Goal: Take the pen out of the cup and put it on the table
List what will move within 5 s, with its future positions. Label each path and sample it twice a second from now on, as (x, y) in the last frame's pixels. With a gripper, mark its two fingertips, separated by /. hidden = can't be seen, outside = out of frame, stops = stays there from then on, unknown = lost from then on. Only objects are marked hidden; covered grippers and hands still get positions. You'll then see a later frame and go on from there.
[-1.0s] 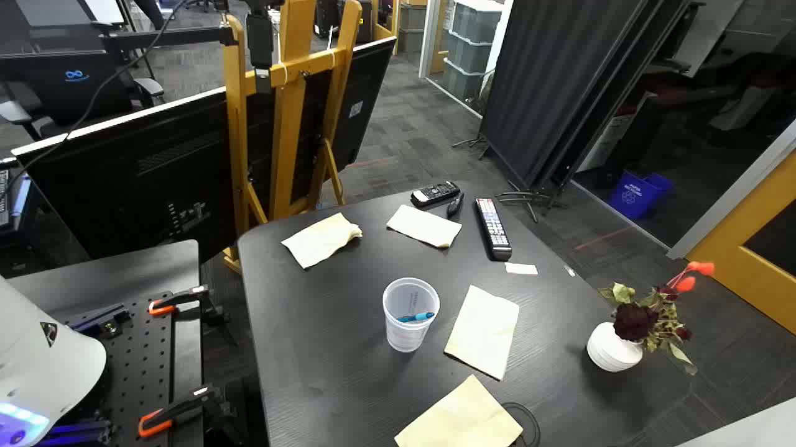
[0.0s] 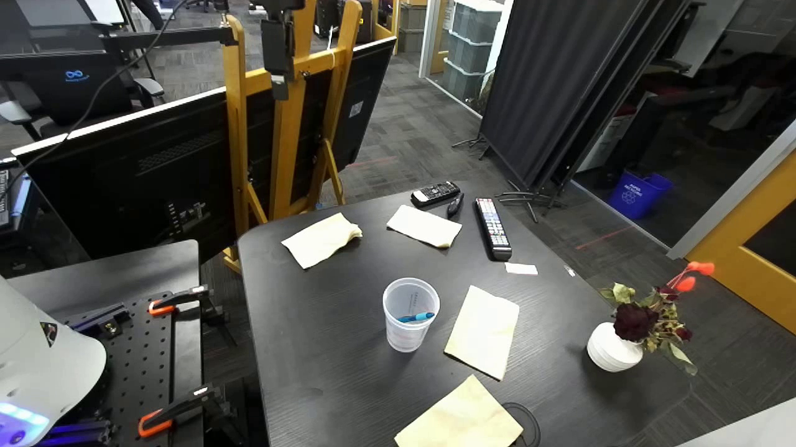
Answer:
gripper: (284, 97)/(289, 79) (330, 131)/(349, 108) (369, 164)/(394, 140) (373, 201)/(404, 178) (372, 207)/(403, 185) (375, 221)/(406, 199) (383, 253)/(414, 229) (399, 270)/(417, 255) (400, 282)/(413, 272) (402, 290)/(412, 282) (408, 300)/(419, 290)

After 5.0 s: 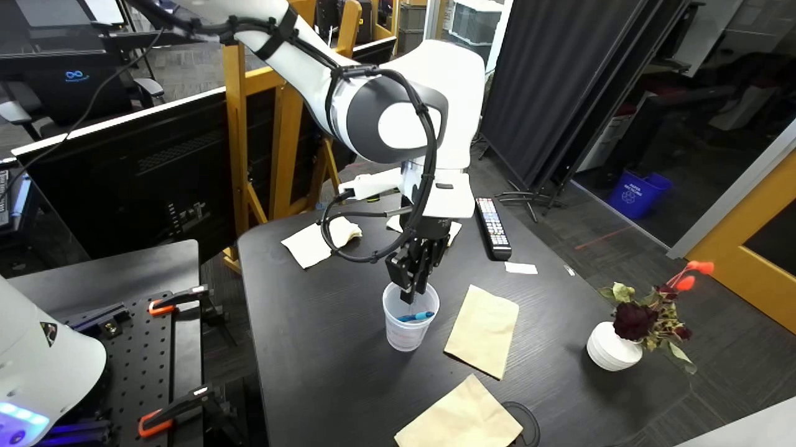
blue pen: (414, 318) (414, 318) (418, 314) (419, 304) (419, 290) (416, 261) (405, 220) (377, 210) (346, 244) (328, 264) (333, 274)
gripper: (408, 300)/(419, 290) (418, 310)/(429, 299) (422, 316)/(432, 305) (431, 312)/(435, 308) (433, 294)/(436, 290) (427, 262)/(430, 257) (415, 210)/(418, 205) (390, 202)/(391, 197) (362, 239)/(362, 235) (344, 259)/(344, 256) (357, 263)/(354, 246)

